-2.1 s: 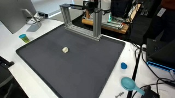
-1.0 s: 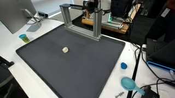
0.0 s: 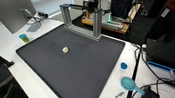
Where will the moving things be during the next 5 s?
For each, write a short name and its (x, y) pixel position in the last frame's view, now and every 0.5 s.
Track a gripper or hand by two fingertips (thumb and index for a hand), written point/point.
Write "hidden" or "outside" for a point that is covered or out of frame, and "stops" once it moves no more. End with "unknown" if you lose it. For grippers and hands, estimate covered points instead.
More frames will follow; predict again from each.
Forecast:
gripper: outside outside/(90, 1) (82, 1)/(90, 2) (83, 3)/(91, 4) (85, 4)/(90, 5) (84, 3)/(91, 4) (84, 3)/(90, 4) (84, 4)/(90, 5) (84, 4)/(90, 5) (83, 3)/(91, 4) (84, 4)/(89, 4)

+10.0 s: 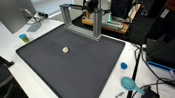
wooden roller with black mount: (88, 17) (88, 17) (88, 17) (88, 17) (88, 17) (79, 19) (71, 20) (70, 24) (68, 29) (63, 35) (63, 37)
gripper: (85, 3)/(92, 3) (85, 4)/(91, 4) (85, 4)/(89, 5) (85, 4)/(91, 5) (85, 4)/(89, 5) (79, 4)/(84, 4) (65, 4)/(68, 5) (64, 8)/(68, 9) (67, 16)/(71, 17) (59, 21)/(61, 23) (59, 25)/(61, 28)

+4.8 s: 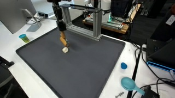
wooden roller with black mount: (63, 36) (63, 40) (63, 42) (63, 43) (63, 43) (64, 43) (66, 43) (63, 44) (63, 44) (72, 42) (70, 41)
human hand: outside outside outside outside (166, 1)/(165, 6) (167, 1)/(166, 6) (167, 1)/(166, 6) (166, 1)/(165, 6) (170, 0)/(169, 2) outside outside
gripper: (60, 23)/(61, 25) (59, 28)/(60, 30) (58, 30)/(59, 33) (59, 32)/(60, 34) (59, 32)/(60, 34) (60, 32)/(61, 34) (61, 32)/(63, 34) (58, 33)/(59, 36) (60, 33)/(61, 36) (66, 32)/(69, 35) (64, 29)/(67, 32)

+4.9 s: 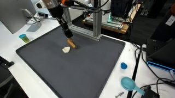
wooden roller with black mount: (71, 41) (64, 43) (65, 44) (69, 42) (68, 41) (68, 40) (68, 41) (65, 42) (63, 44) (57, 47) (69, 35)
gripper: (65, 30)/(68, 33) (60, 30)/(62, 33) (61, 33)/(63, 35) (64, 33)/(66, 35) (63, 30)/(65, 33) (63, 30)/(66, 32) (64, 31)/(66, 33) (61, 31)/(63, 34) (58, 33)/(59, 35) (54, 36)/(55, 39) (62, 20)/(66, 22)

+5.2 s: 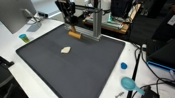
wooden roller with black mount: (74, 29) (74, 30) (69, 33) (60, 34) (59, 38) (63, 42) (63, 43) (63, 41) (63, 39) (64, 40) (64, 41)
gripper: (68, 18)/(72, 20) (69, 19)/(73, 21) (63, 21)/(69, 22) (51, 23)/(58, 22) (51, 28)/(58, 28) (57, 34)/(63, 33) (57, 35)/(63, 34) (57, 33)/(62, 32) (57, 32)/(63, 31) (57, 32)/(62, 31) (58, 33)/(63, 33)

